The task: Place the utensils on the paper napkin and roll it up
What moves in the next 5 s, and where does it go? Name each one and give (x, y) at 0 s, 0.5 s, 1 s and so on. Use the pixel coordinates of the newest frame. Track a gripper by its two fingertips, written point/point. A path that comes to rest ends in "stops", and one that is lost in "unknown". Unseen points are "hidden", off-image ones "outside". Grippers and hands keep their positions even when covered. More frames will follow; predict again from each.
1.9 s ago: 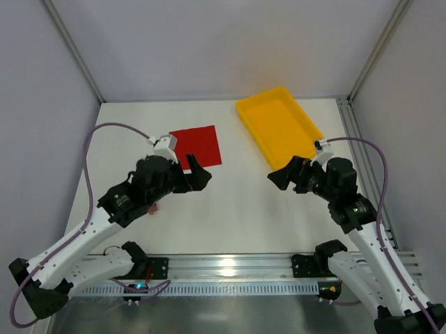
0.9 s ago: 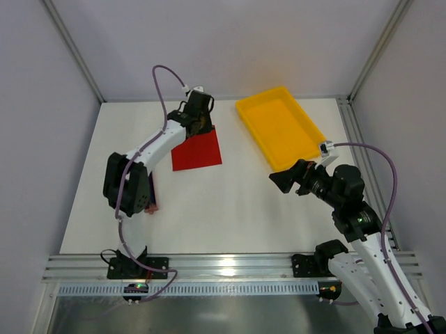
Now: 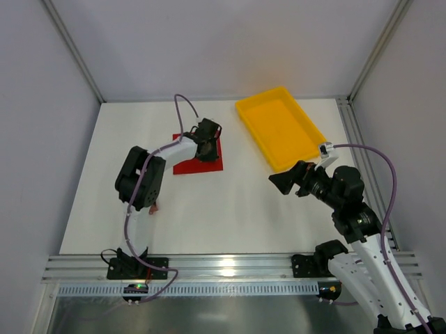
red paper napkin: (197, 153) (201, 167) (205, 181) (207, 187) stops
robot's left gripper: (214, 161)/(215, 161) (221, 192)/(221, 192) (204, 192)/(205, 192) (202, 183)/(202, 183) (208, 181)/(209, 181) (181, 158)/(193, 157) (142, 177)/(151, 175) (142, 183)/(149, 181) (144, 187)/(148, 186) (146, 188)/(147, 188) (146, 183)/(146, 183)
robot's right gripper: (270, 176)/(287, 175) (270, 179)/(286, 180) (264, 184)/(277, 186) (259, 187)/(273, 188) (260, 186)/(274, 187) (262, 186)/(276, 185) (263, 188)/(276, 186) (263, 190)/(277, 187) (265, 191)/(278, 189) stops

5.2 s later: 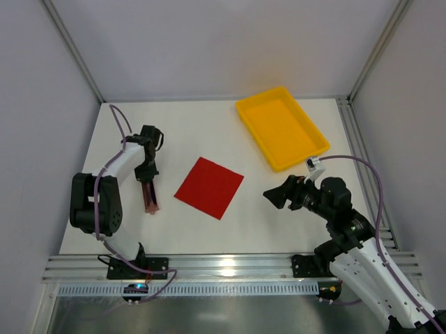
purple fork: (147, 177) (168, 174) (197, 171) (205, 170) stops
robot's left gripper: (145, 183)/(145, 182) (170, 181)/(170, 180) (203, 172)/(204, 172) (206, 173)/(207, 172) (206, 173)/(208, 173) (205, 174)/(209, 173) (204, 166)/(209, 165) (161, 161)/(166, 159) (144, 181)/(148, 180) (147, 183)/(151, 182) (148, 186)/(151, 184)

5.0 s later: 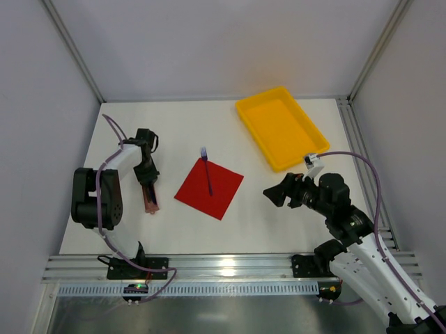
blue knife: (151, 180) (150, 180) (150, 180) (150, 181) (151, 180) (152, 177) (168, 174) (190, 170) (200, 169) stops
robot's left gripper: (147, 186)/(151, 184) (147, 186)/(152, 185) (147, 187)/(150, 185) (147, 186)/(151, 185) (148, 188)/(151, 187) (146, 180)/(149, 179) (173, 176)/(177, 175) (197, 172)/(201, 172) (199, 174)/(202, 173) (201, 177)/(204, 176) (200, 177)/(205, 176)

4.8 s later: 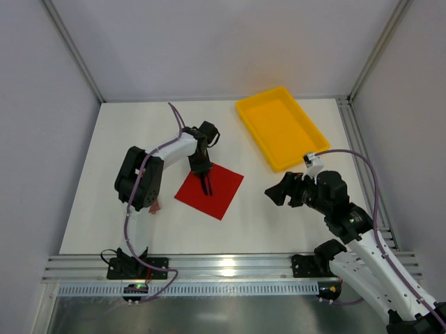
dark spoon: hidden hidden (146, 180) (146, 179) (146, 179) (146, 178) (146, 176) (166, 172) (196, 169) (204, 169) (203, 169)
robot's left gripper: (201, 177)/(204, 176) (200, 177)/(206, 175) (162, 162)/(167, 161) (143, 183)/(148, 180) (146, 185)/(150, 184) (147, 184)/(150, 183) (145, 183)/(146, 183) (182, 172)/(183, 172) (206, 175)/(206, 175) stops

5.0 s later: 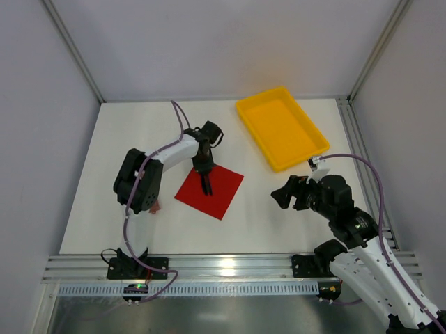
robot's left gripper: (205, 174)/(206, 174) (204, 175)/(208, 174) (200, 157)/(209, 155) (166, 176)/(188, 171) (164, 190)/(185, 184) (167, 193)/(186, 187) (170, 196)/(186, 191) (189, 203)/(193, 201) (206, 200)/(209, 200) (211, 204)/(213, 203) (213, 198)/(215, 198)
robot's right gripper: (272, 193)/(289, 191) (272, 193)/(289, 191) (258, 191)/(274, 198) (226, 196)/(243, 207) (213, 200)/(228, 214) (208, 198)/(222, 213) (206, 191)/(221, 204) (204, 187)/(219, 198) (211, 188)/(225, 199) (212, 186)/(226, 197) (223, 184)/(232, 187)

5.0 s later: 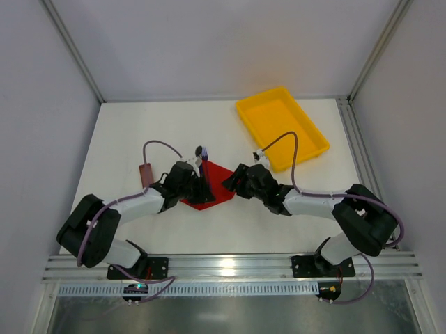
robot's right gripper: (222, 184)/(232, 188) (218, 193)/(221, 192) (219, 197)/(222, 197) (221, 197)/(223, 196) (221, 196)/(224, 196) (223, 196)/(227, 196) (230, 189)/(239, 190) (229, 179)/(245, 180) (227, 173)/(245, 174) (221, 176)/(237, 177) (221, 180)/(237, 182)

